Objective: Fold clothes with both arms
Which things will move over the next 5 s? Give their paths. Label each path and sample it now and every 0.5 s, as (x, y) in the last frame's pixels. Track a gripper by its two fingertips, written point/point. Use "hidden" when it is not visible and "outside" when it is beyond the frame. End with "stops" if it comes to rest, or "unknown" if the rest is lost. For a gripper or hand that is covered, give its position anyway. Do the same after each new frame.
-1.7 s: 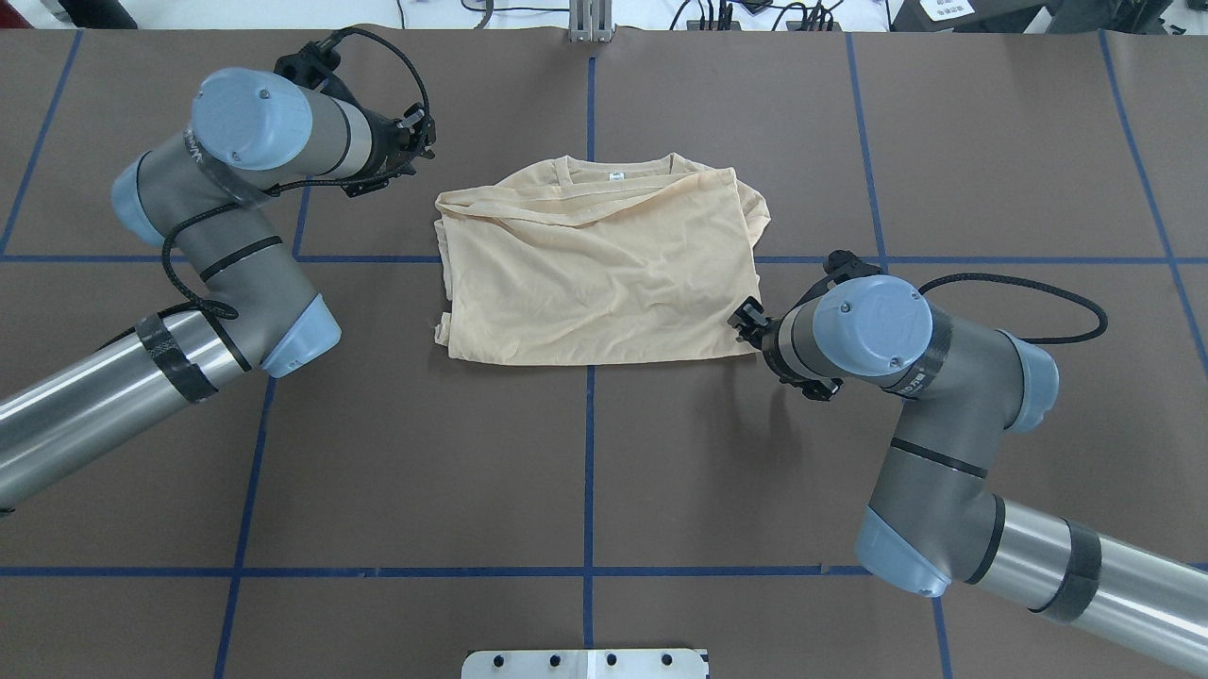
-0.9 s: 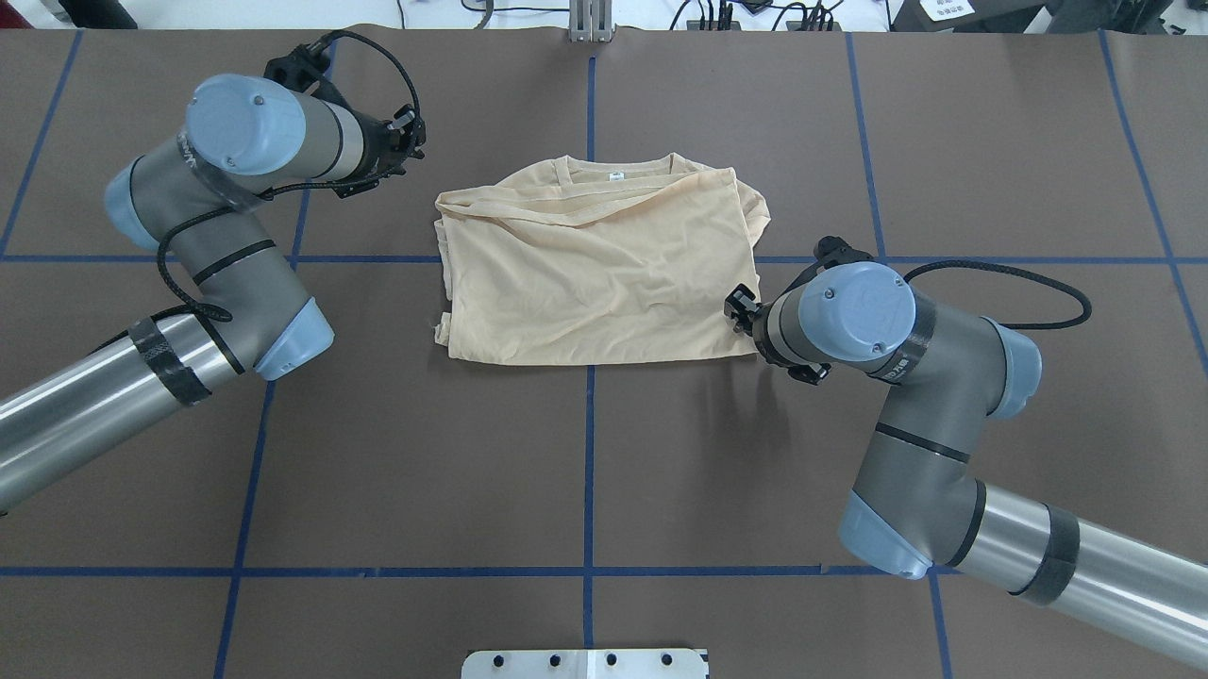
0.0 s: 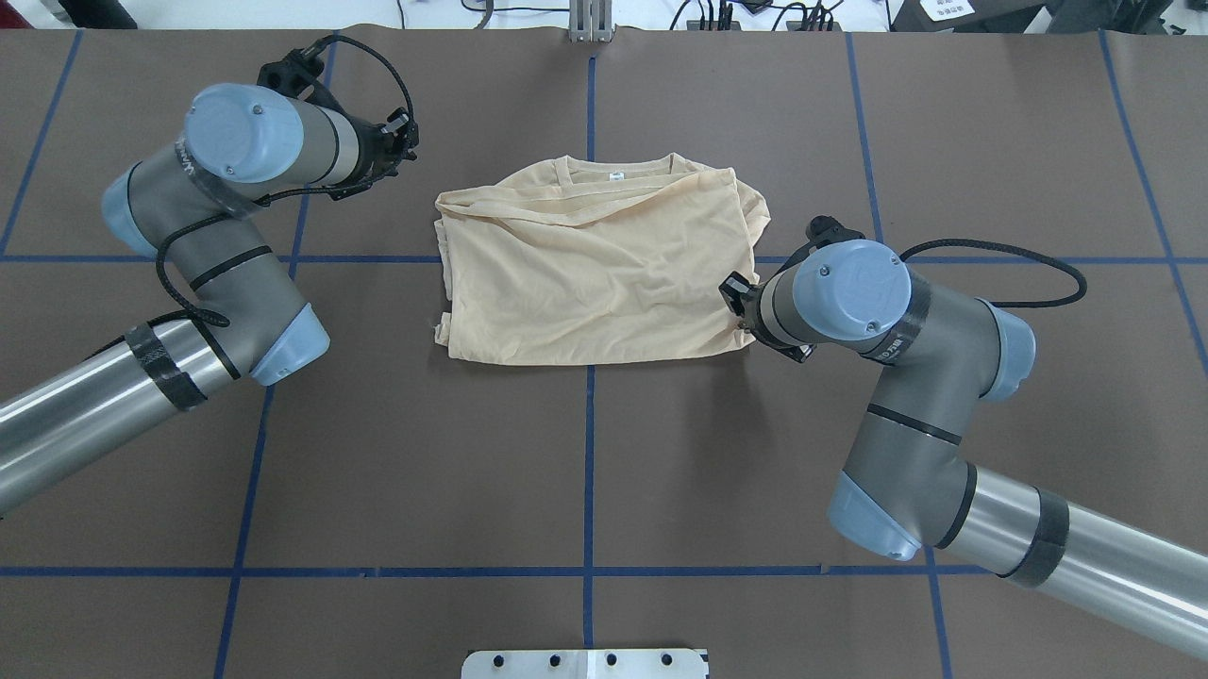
cream T-shirt: (597, 266) (642, 294) (702, 393) (706, 413) (708, 426) (708, 426) (708, 426) (708, 426) (699, 422) (666, 405) (615, 360)
robot's left gripper: (395, 168)/(412, 154) (404, 160)/(421, 145) (428, 175)/(448, 155) (437, 257)/(462, 234) (474, 366)/(505, 340) (492, 408)/(525, 383) (503, 417)/(538, 391) (506, 411)/(535, 390) (514, 391)/(515, 390) (487, 326)/(488, 326) (491, 214)/(492, 213)
robot's right gripper: (746, 324)/(748, 325) (792, 368)/(794, 370) (788, 553)/(791, 555) (757, 638)/(800, 671) (752, 455)/(811, 519) (745, 329)/(798, 391) (748, 316)/(801, 377) stops

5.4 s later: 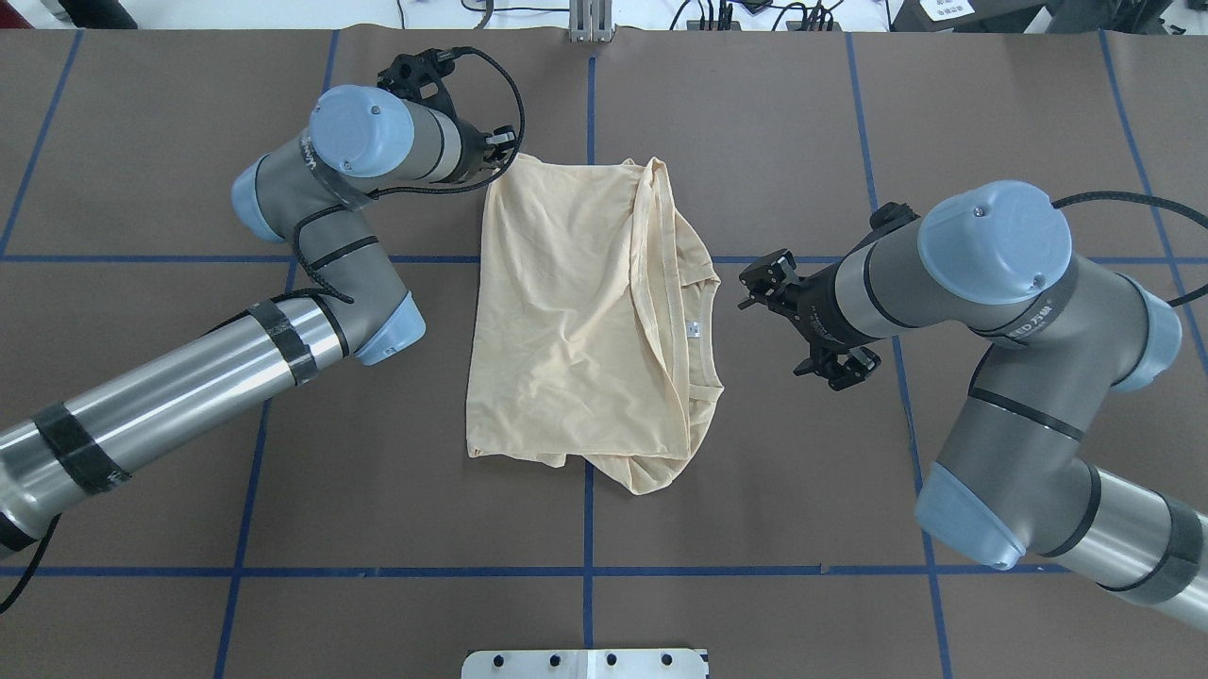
cream T-shirt: (587, 319) (583, 315) (583, 315) (583, 315) (583, 315) (583, 315) (583, 315) (587, 316) (597, 324) (626, 356) (636, 366)
robot's left gripper: (497, 162)/(499, 162) (475, 147)/(509, 135) (458, 158)/(493, 144) (457, 160)/(492, 145) (457, 161)/(493, 146) (457, 161)/(493, 146) (458, 161)/(493, 146) (458, 162)/(492, 144) (457, 240)/(489, 215) (479, 400)/(532, 359) (496, 499)/(547, 452)
robot's right gripper: (744, 307)/(795, 366) (696, 314)/(746, 370) (660, 390)/(711, 442) (657, 414)/(704, 462) (663, 422)/(698, 458) (665, 423)/(692, 451) (676, 430)/(681, 436) (687, 428)/(689, 430) (728, 450)/(730, 452) (746, 485)/(748, 487) (756, 493)/(757, 495)

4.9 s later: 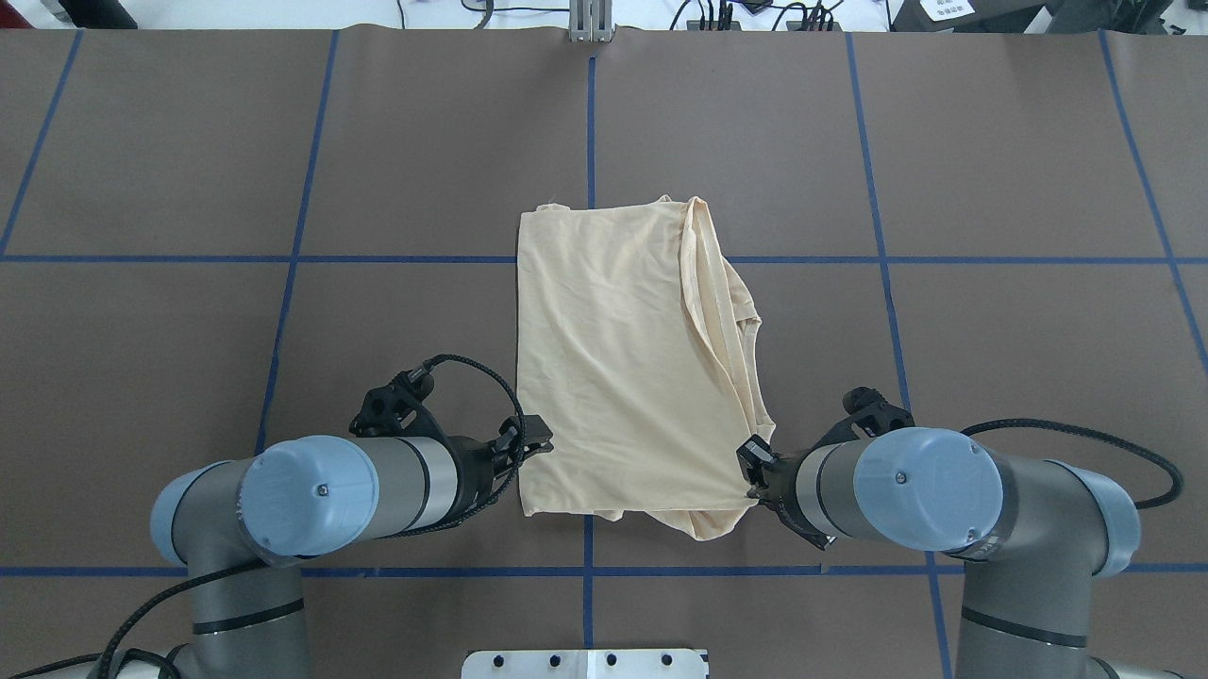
cream T-shirt: (636, 366) (636, 366) (636, 366) (636, 366) (640, 369) (653, 376) (648, 341) (642, 313) (633, 302) stops
robot's left gripper: (493, 491)/(545, 443) (504, 516)/(546, 475) (524, 519)/(548, 494) (534, 508)/(538, 504) (544, 502)/(545, 501) (545, 448)/(546, 447) (522, 315)/(522, 314) (517, 246)/(518, 245) (516, 220)/(518, 219) (469, 169)/(498, 142) (439, 154)/(482, 122)
robot's right gripper: (755, 493)/(757, 495) (755, 494)/(757, 496) (755, 494)/(756, 496) (755, 494)/(756, 496) (759, 494)/(761, 496) (789, 468)/(791, 470) (764, 343)/(765, 346) (746, 271)/(747, 273) (729, 251)/(730, 253) (716, 174)/(740, 201) (747, 127)/(797, 172)

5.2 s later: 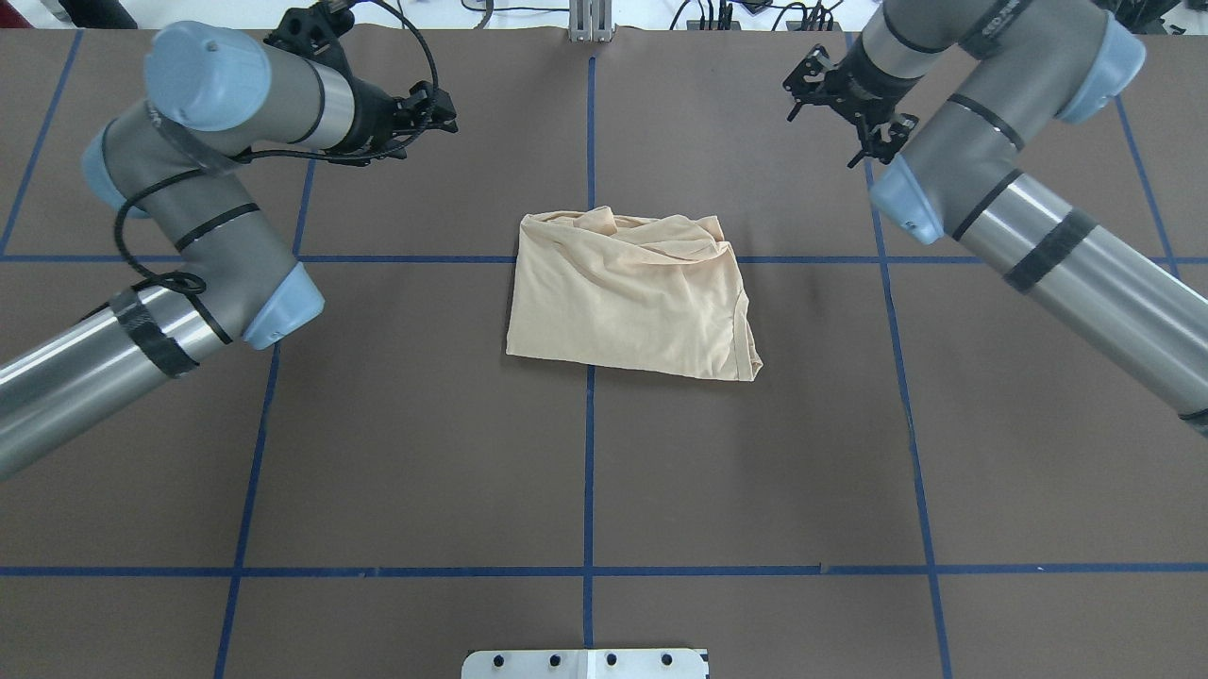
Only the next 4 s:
robot's left gripper: (407, 150)/(453, 125) (270, 137)/(319, 135) outside/(42, 158) outside outside outside outside outside outside
robot's right gripper: (794, 120)/(849, 162) (940, 118)/(1004, 149) (1148, 164)/outside outside outside outside stops

